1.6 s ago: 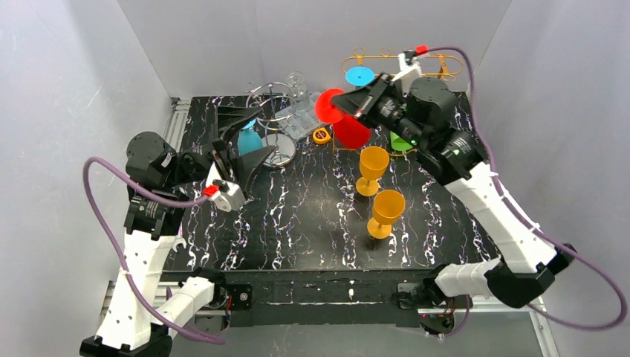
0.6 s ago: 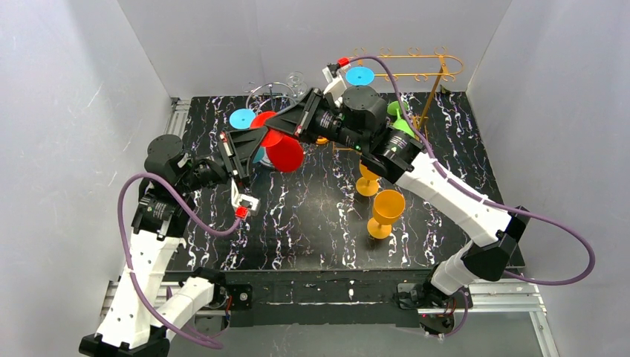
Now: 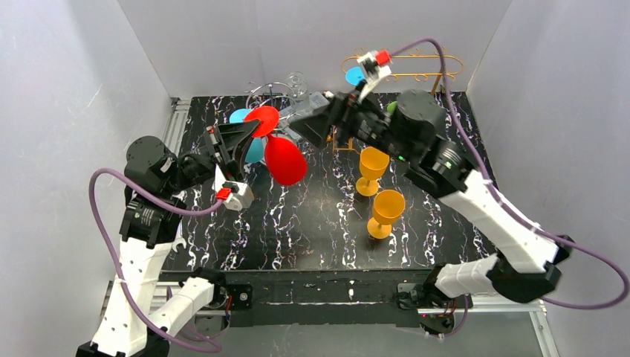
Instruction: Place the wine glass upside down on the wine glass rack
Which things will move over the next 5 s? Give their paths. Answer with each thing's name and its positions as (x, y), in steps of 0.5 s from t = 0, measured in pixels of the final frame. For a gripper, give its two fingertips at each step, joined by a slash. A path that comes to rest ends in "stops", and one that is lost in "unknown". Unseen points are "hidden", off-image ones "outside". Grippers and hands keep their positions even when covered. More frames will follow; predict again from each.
red wine glass: (279, 149) (280, 154) (280, 159) (277, 162) (285, 159) (299, 154) (376, 138) (420, 132) (438, 124) (434, 117) (433, 111)
robot's left gripper: (260, 123)/(260, 123) (262, 129)/(262, 129) (264, 129)/(264, 129) (263, 129)/(263, 129) (260, 120)/(263, 131) (249, 106)/(264, 140) (249, 111)/(262, 144) (257, 111)/(267, 144) (250, 109)/(261, 142) stops
robot's right gripper: (291, 123)/(313, 112) (276, 168)/(288, 143) (264, 182)/(277, 157) (254, 184)/(265, 162) (259, 183)/(270, 160) (289, 161)/(303, 140) (373, 142)/(402, 132) (415, 131)/(444, 132) (414, 119)/(440, 120) (417, 109)/(442, 110) (422, 111)/(447, 112)

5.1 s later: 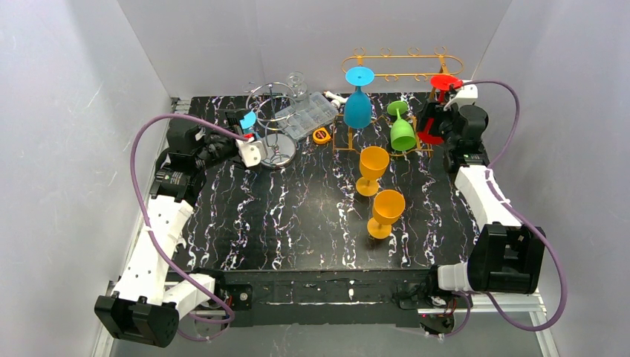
red wine glass: (435, 111) (437, 105) (439, 99) stops
robot's left gripper: (251, 111)/(262, 144) (252, 112)/(262, 145) (252, 114)/(262, 146) (252, 115)/(261, 147) (252, 116)/(262, 149) (252, 116)/(262, 149) (253, 118)/(262, 150) (254, 119)/(263, 151) (254, 121)/(263, 154) stops
robot's right gripper: (419, 112)/(444, 113) (421, 109)/(446, 110) (422, 99)/(446, 100) (422, 100)/(446, 101) (424, 104)/(449, 106) (423, 96)/(447, 98) (421, 102)/(444, 104) (422, 103)/(448, 106) (428, 115)/(456, 121) (400, 156)/(416, 165) (396, 150)/(403, 162)

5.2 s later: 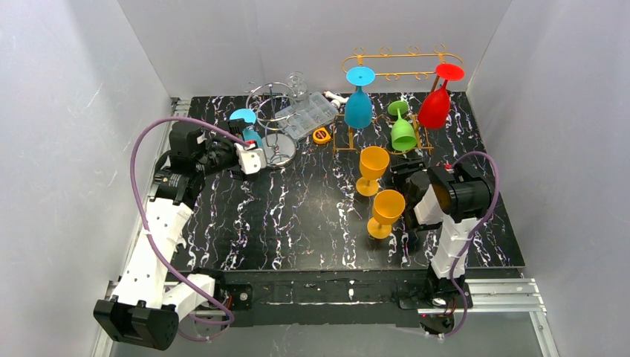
green wine glass: (402, 128) (402, 128) (402, 128) (401, 128) (400, 127) (399, 126) (397, 122) (398, 119) (407, 121) (407, 131) (386, 136)
robot's left gripper: (253, 125)/(261, 158) (254, 126)/(262, 159) (254, 126)/(262, 159) (254, 126)/(261, 158) (253, 127)/(260, 160) (253, 129)/(259, 162) (253, 130)/(259, 162) (252, 130)/(258, 162) (251, 122)/(263, 157) (256, 114)/(272, 152) (285, 112)/(295, 141)
robot's right gripper: (392, 155)/(396, 166) (394, 139)/(400, 153) (393, 126)/(399, 138) (394, 128)/(401, 141) (393, 125)/(398, 136) (395, 130)/(395, 131) (393, 126)/(393, 126) (397, 130)/(397, 130) (407, 132)/(408, 133) (402, 157)/(403, 157) (392, 153)/(393, 153)

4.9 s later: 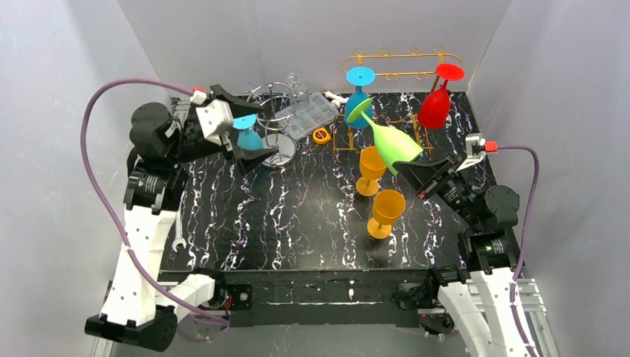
green wine glass: (388, 138) (377, 126) (367, 115) (364, 113) (355, 110) (342, 124) (331, 139) (325, 151) (320, 163) (311, 167) (304, 169)
robot's left gripper: (264, 109)/(278, 147) (305, 102)/(315, 132) (326, 84)/(334, 100) (331, 92)/(331, 92) (331, 83)/(331, 83) (324, 73)/(324, 73) (316, 84)/(316, 84) (303, 124)/(303, 124) (305, 125)/(305, 125) (304, 128)/(304, 128) (302, 129)/(302, 129)
robot's right gripper: (395, 161)/(396, 160) (387, 136)/(387, 136) (377, 135)/(377, 134) (376, 133)/(376, 133) (363, 144)/(371, 134) (361, 157)/(370, 145) (364, 171)/(375, 159) (366, 176)/(371, 156) (330, 169)/(330, 148) (294, 185)/(299, 159) (281, 189)/(286, 167)

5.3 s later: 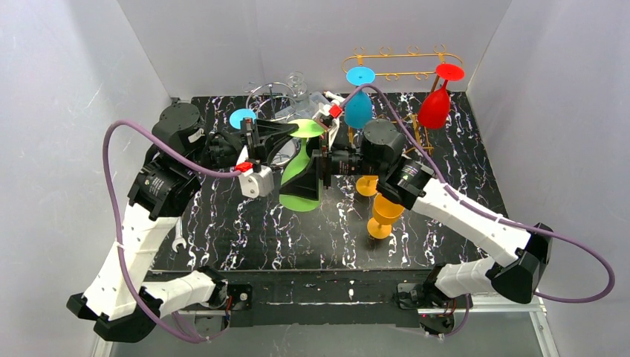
green wine glass: (302, 170) (312, 166) (316, 165) (330, 165) (364, 159) (388, 147) (401, 134) (412, 121) (403, 121) (397, 112) (394, 106)
robot's left gripper: (299, 129)/(299, 129) (295, 126)/(295, 126) (296, 125)/(296, 125) (286, 94)/(294, 122) (273, 79)/(291, 119) (265, 95)/(283, 132) (268, 99)/(285, 136) (270, 101)/(286, 137) (271, 104)/(286, 140) stops
robot's right gripper: (278, 189)/(282, 168) (289, 186)/(298, 162) (289, 185)/(298, 165) (307, 183)/(320, 161) (342, 166)/(364, 149) (380, 157)/(410, 147) (403, 129)/(432, 126) (387, 127)/(410, 122) (380, 125)/(402, 120) (377, 110)/(399, 105) (374, 113)/(395, 106)

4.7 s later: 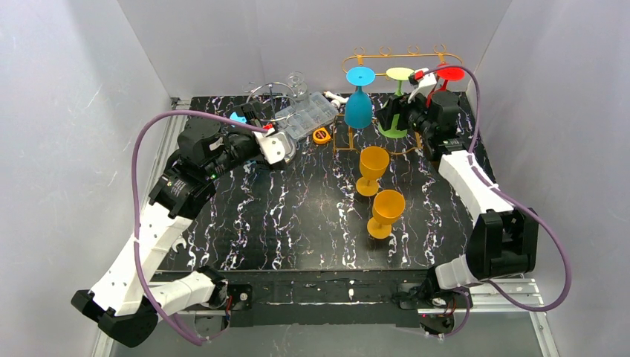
robot's left gripper: (271, 105)/(287, 141) (269, 106)/(284, 142) (266, 107)/(283, 142) (264, 111)/(280, 147) (264, 115)/(280, 150) (264, 116)/(279, 151) (266, 119)/(280, 154) (266, 120)/(281, 155) (271, 120)/(287, 154) (260, 114)/(283, 142) (244, 111)/(271, 132)
robot's right gripper: (376, 111)/(398, 105) (374, 110)/(395, 104) (372, 111)/(392, 105) (372, 112)/(393, 105) (373, 110)/(394, 103) (373, 108)/(394, 101) (374, 110)/(399, 104) (377, 114)/(402, 109) (385, 131)/(411, 129) (382, 127)/(409, 129) (373, 97)/(401, 102)

